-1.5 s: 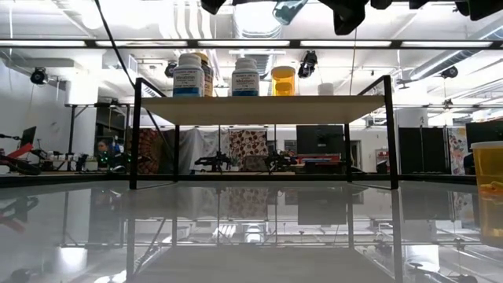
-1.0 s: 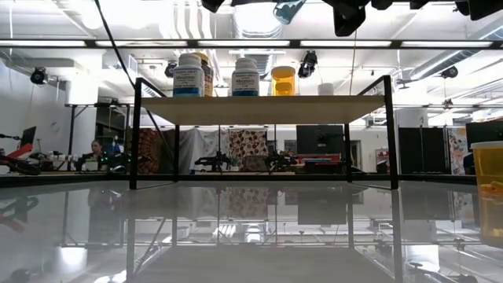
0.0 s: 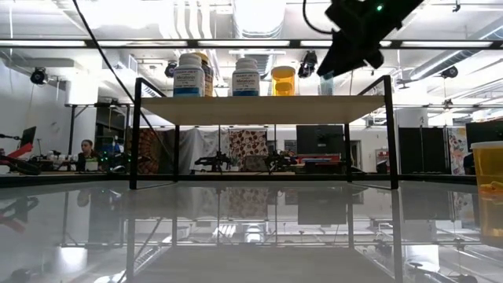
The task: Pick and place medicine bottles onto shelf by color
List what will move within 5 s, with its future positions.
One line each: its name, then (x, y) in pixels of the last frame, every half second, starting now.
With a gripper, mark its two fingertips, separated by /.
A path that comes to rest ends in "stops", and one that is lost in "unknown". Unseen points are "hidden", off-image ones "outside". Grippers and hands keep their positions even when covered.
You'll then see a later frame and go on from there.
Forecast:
orange pill bottle: (494, 171) (494, 171) (494, 171) (494, 171) (494, 171) (494, 171) (493, 171) (492, 171) (487, 163) (488, 112) (463, 35)
robot's right gripper: (322, 71)/(326, 73) (312, 76)/(317, 78) (313, 74)/(321, 78) (335, 34)/(340, 43) (456, 39)/(463, 52) (496, 118)/outside (487, 141)/(496, 135) (477, 147)/(486, 144) (475, 147)/(482, 146) (476, 100)/(476, 106) outside/(430, 17)

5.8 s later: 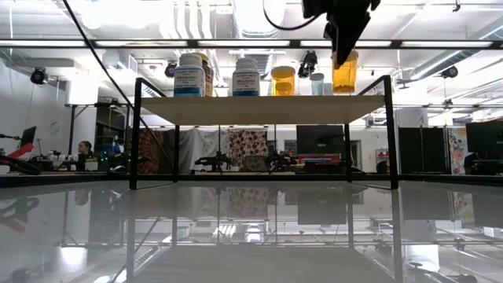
tall orange pill bottle: hidden hidden hidden hidden hidden hidden hidden hidden (452, 35) (370, 34) (312, 51)
robot's right gripper: (342, 62)/(339, 66) (341, 65)/(338, 70) (340, 40)/(339, 43) outside outside outside outside outside outside (360, 7)/(351, 23) (313, 39)/(310, 45)

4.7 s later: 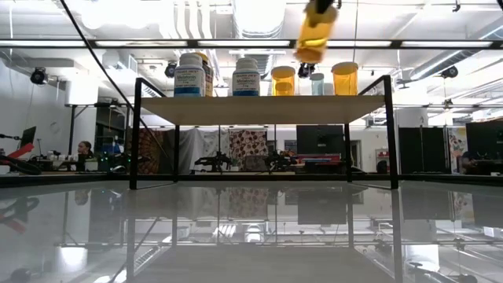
tall orange pill bottle: (316, 33) (310, 63) (313, 74) (314, 78) stops
robot's right gripper: (322, 16)/(316, 27) (315, 50)/(312, 55) (318, 57)/(314, 62) (317, 64)/(313, 68) (317, 63)/(312, 68) (318, 58)/(313, 63) (319, 34)/(315, 42) outside/(365, 3) outside outside outside

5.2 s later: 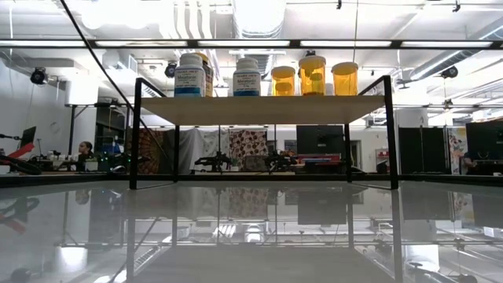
small pink pill bottle: hidden hidden hidden hidden hidden (455, 70) (382, 28) (352, 17) (322, 5) (310, 2) hidden
robot's right gripper: outside outside outside outside outside (452, 41)/(447, 54) outside/(377, 15) outside outside outside outside

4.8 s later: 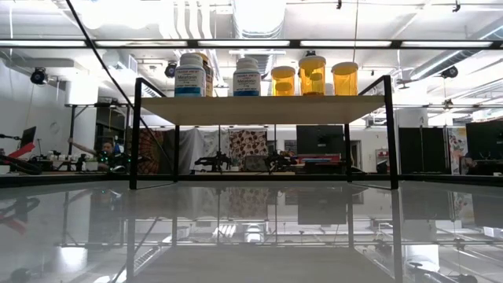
small pink pill bottle: hidden hidden hidden hidden hidden hidden hidden hidden hidden (248, 16) (260, 76)
robot's right gripper: outside outside outside outside outside outside outside outside outside (258, 7)/(259, 12) (263, 65)/(263, 68)

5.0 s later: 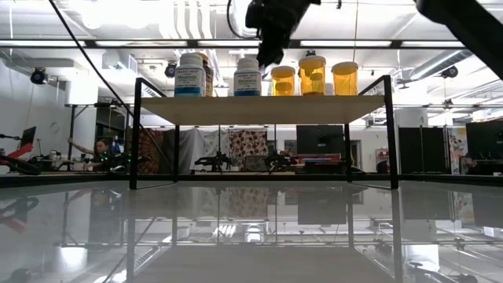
robot's left gripper: outside outside outside outside outside outside (114, 23)/(114, 23) (113, 39)/(113, 39) (114, 43)/(114, 43) (116, 50)/(116, 50) (117, 57)/(117, 57)
robot's right gripper: (263, 65)/(263, 68) (261, 81)/(261, 85) (262, 86)/(262, 90) (277, 13)/(274, 25) outside outside (405, 1)/(405, 1) (400, 28)/(400, 28) (393, 83)/(393, 83) stops

